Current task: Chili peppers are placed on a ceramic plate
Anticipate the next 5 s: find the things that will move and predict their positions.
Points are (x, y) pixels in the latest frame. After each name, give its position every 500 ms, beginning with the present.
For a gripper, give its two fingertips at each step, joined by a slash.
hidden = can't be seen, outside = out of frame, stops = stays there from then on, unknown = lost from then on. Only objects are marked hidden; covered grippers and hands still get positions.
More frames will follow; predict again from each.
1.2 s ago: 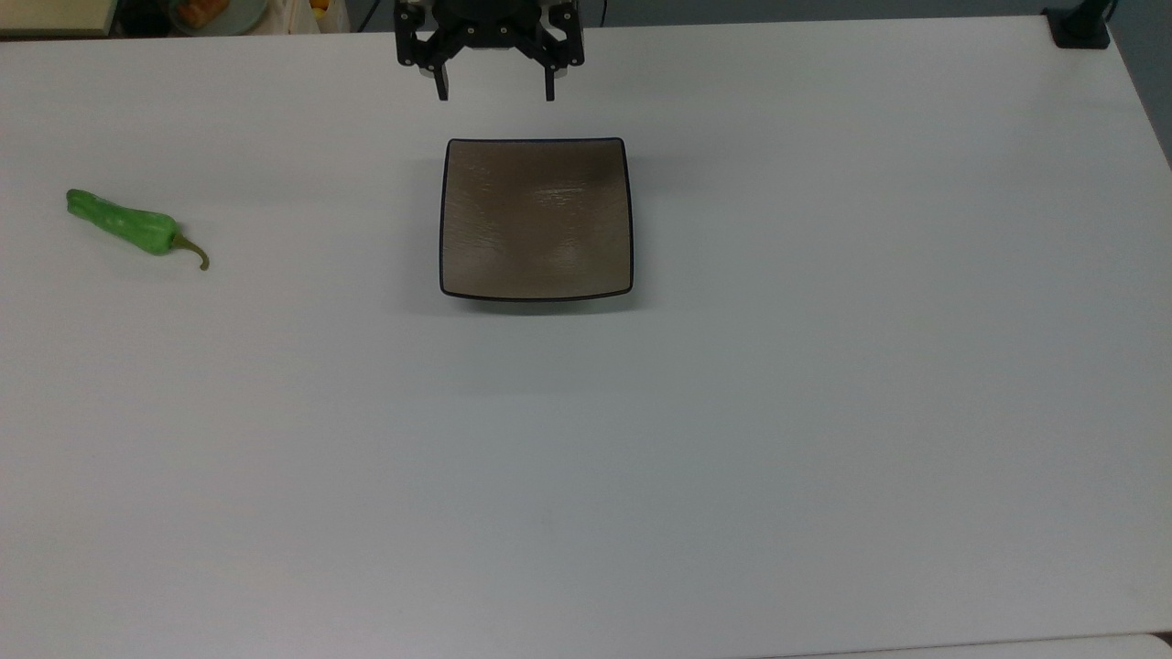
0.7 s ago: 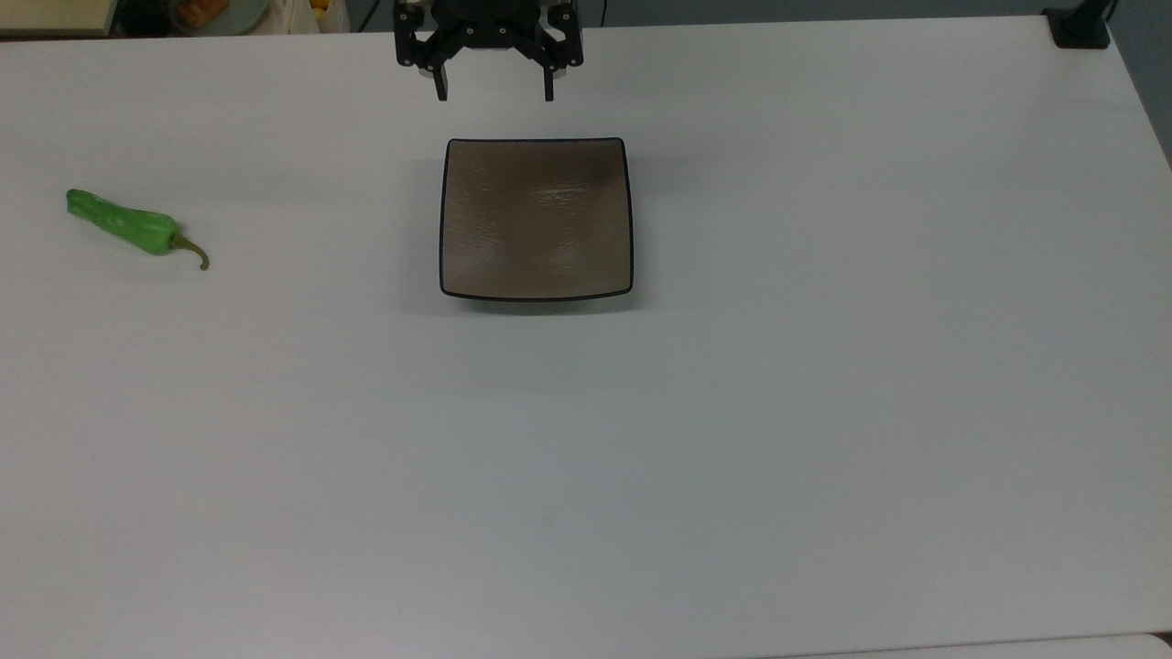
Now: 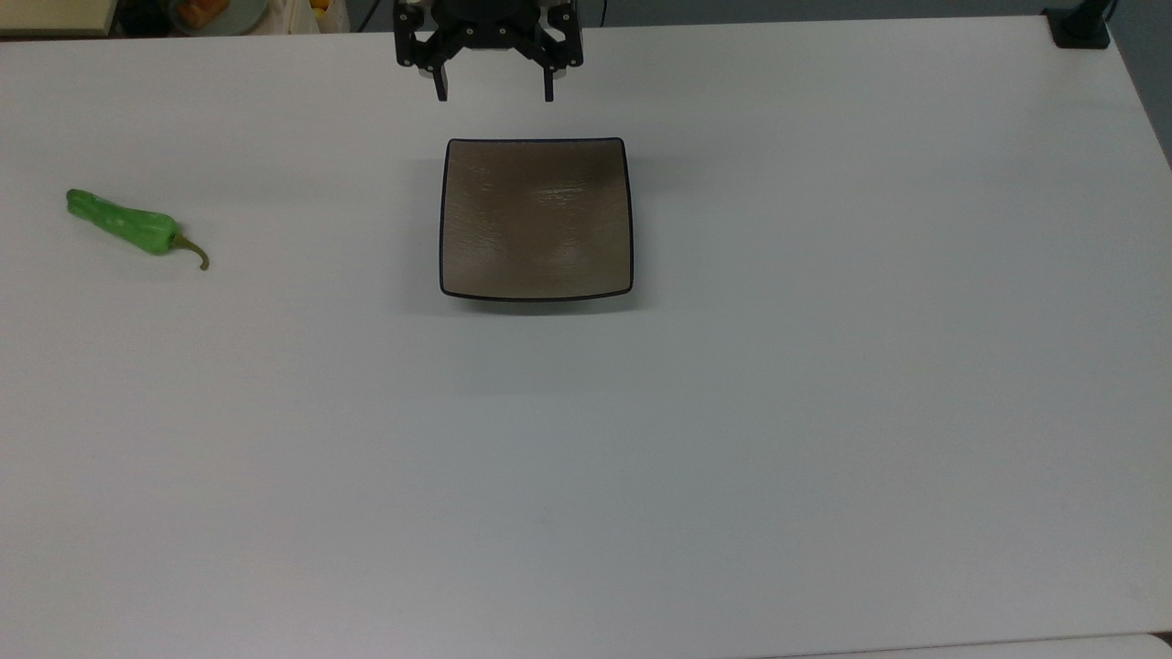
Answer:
gripper: (447, 94)/(544, 94) (445, 104)/(542, 99) (422, 122)/(515, 99) (346, 142)/(427, 100) (247, 170)/(318, 123) (192, 204)/(261, 157) (149, 222)/(213, 173) (122, 227)/(180, 177) (123, 250)/(178, 201) (130, 262)/(164, 226) (129, 255)/(152, 231)

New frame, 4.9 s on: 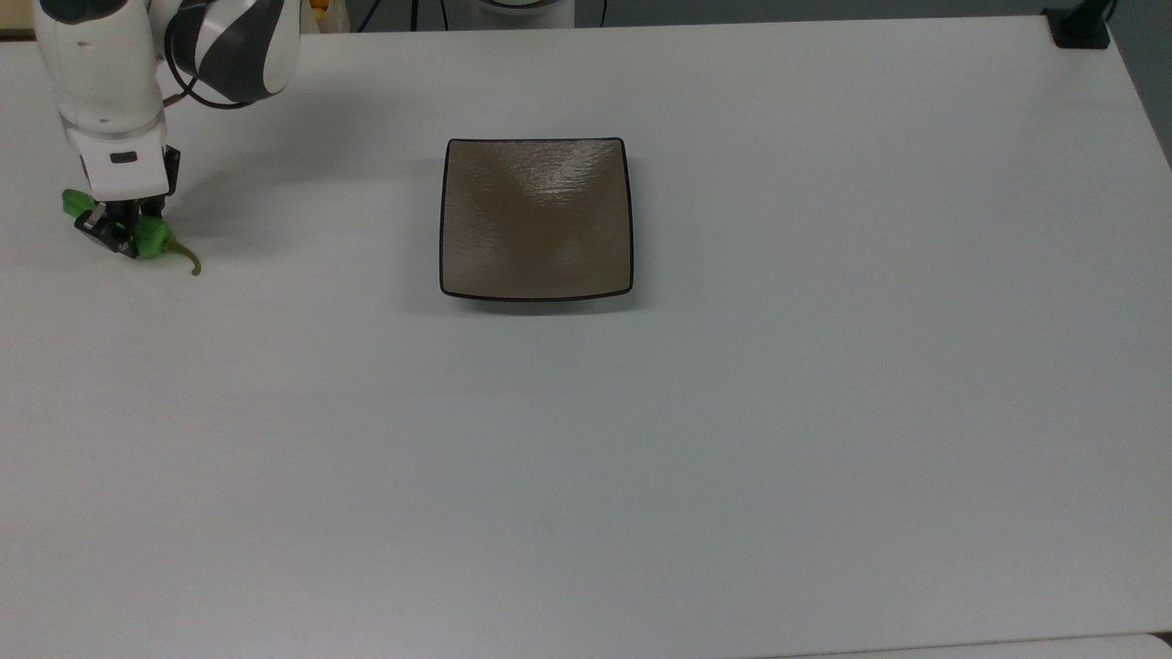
green chili pepper: (126, 227) (124, 215) (172, 198) (280, 197) (399, 200) (492, 200) (518, 229) (531, 230) stops
gripper: (130, 255)/(152, 231) (123, 247)/(147, 223) (159, 228)/(187, 205) (283, 231)/(318, 213) (376, 218)/(414, 205) (475, 218)/(514, 211) (499, 215)/(572, 209) (488, 203)/(576, 202) (477, 156)/(569, 158) (433, 110)/(529, 114) (420, 86)/(517, 86)

